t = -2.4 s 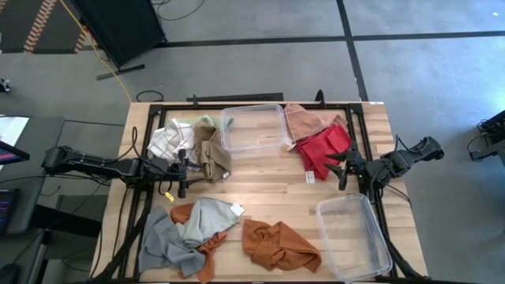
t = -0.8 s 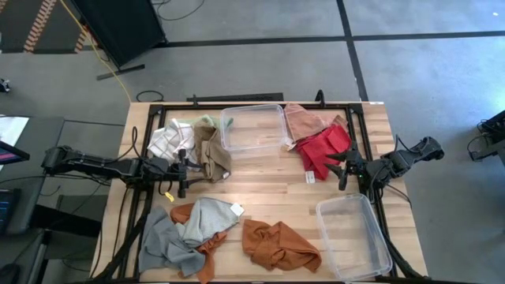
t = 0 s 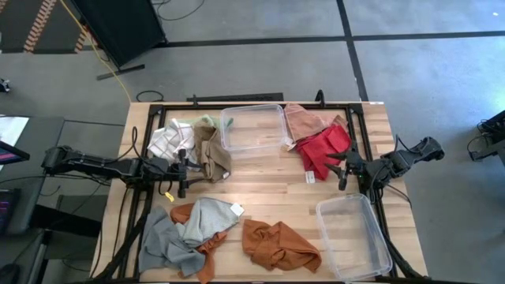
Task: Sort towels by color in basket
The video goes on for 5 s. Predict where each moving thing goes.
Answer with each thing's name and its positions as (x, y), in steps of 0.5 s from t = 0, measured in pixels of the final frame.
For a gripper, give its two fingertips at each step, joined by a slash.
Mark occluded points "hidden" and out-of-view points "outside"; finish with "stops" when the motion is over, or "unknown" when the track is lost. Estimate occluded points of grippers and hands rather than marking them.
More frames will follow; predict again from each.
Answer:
robot's right gripper: (323, 163)/(326, 155) (322, 162)/(325, 155) (325, 154)/(327, 146) (338, 146)/(342, 132) (323, 141)/(330, 124) (314, 142)/(322, 128) (316, 139)/(324, 127) (315, 143)/(322, 132) (311, 142)/(320, 133) (309, 141)/(318, 133) (312, 123)/(322, 119)

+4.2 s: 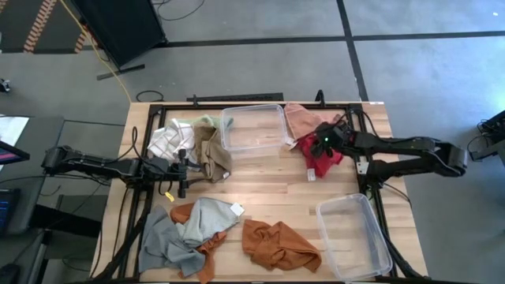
pink towel: (312, 123) (311, 123) (311, 123) (311, 123) (309, 123) (307, 123) (306, 122) (305, 121) (304, 119) (294, 123) (289, 129)
red towel: (323, 149) (323, 149) (323, 150) (323, 150) (322, 150) (320, 150) (319, 151) (317, 155) (314, 159) (312, 160) (311, 161)
robot's right gripper: (313, 138)/(323, 130) (308, 135)/(318, 128) (312, 123)/(323, 120) (310, 124)/(321, 121) (307, 127)/(312, 125) (304, 122)/(305, 121) (311, 116)/(312, 116) (318, 112)/(319, 112) (319, 111)/(320, 111) (296, 108)/(296, 107) (267, 110)/(268, 109)

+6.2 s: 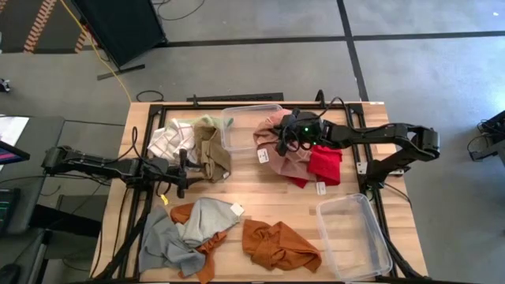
pink towel: (283, 146) (282, 145) (282, 145) (281, 145) (280, 145) (280, 144) (280, 143) (281, 139) (279, 141) (278, 141) (275, 137)
robot's left gripper: (204, 169)/(203, 179) (204, 169)/(204, 179) (204, 168)/(205, 177) (204, 159)/(206, 169) stops
robot's right gripper: (269, 130)/(270, 128) (267, 131)/(271, 121) (287, 145)/(292, 131) (293, 165)/(298, 152) (289, 171)/(296, 157) (290, 163)/(295, 156) (290, 156)/(291, 156) (296, 149)/(297, 147) (294, 155)/(295, 153) (291, 150)/(291, 150) (284, 132)/(284, 132)

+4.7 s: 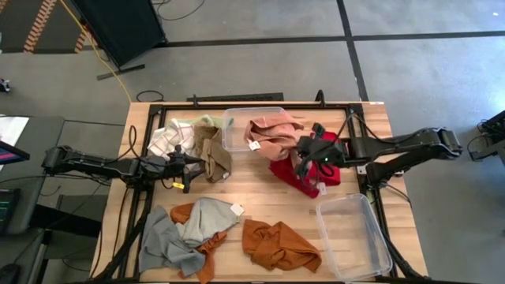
pink towel: (278, 140) (271, 136) (260, 132) (253, 130) (255, 133) (257, 136) stops
robot's right gripper: (289, 144)/(290, 144) (274, 125)/(274, 125) (248, 107)/(248, 107) (251, 118)/(251, 118) (255, 129)/(255, 128) (253, 126)/(255, 121) (248, 130)/(249, 124) (248, 134)/(249, 129) (252, 124)/(254, 117) (272, 148)/(272, 141) (277, 165)/(276, 158)

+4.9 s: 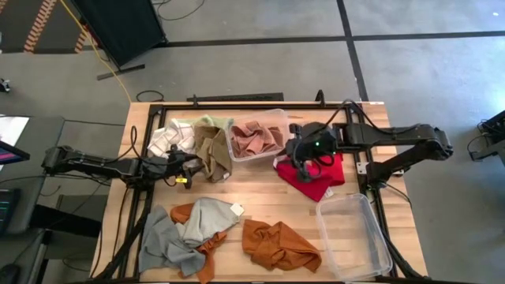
khaki towel: (212, 154) (213, 154) (214, 154) (216, 154) (218, 155) (220, 156) (222, 160) (220, 161) (220, 159) (219, 161) (219, 166)
robot's left gripper: (200, 156)/(204, 164) (194, 146)/(203, 159) (198, 148)/(206, 161) (202, 150)/(210, 164) (209, 153)/(215, 167) (213, 161)/(216, 171) (216, 169)/(216, 171) (208, 161)/(208, 162) (205, 157)/(206, 159) (202, 149)/(206, 161) (212, 154)/(215, 170)
robot's right gripper: (277, 163)/(277, 156) (278, 171)/(277, 164) (271, 179)/(269, 172) (272, 184)/(270, 177) (278, 187)/(276, 181) (286, 194)/(285, 187) (289, 199)/(288, 192) (284, 199)/(283, 192) (281, 199)/(280, 192) stops

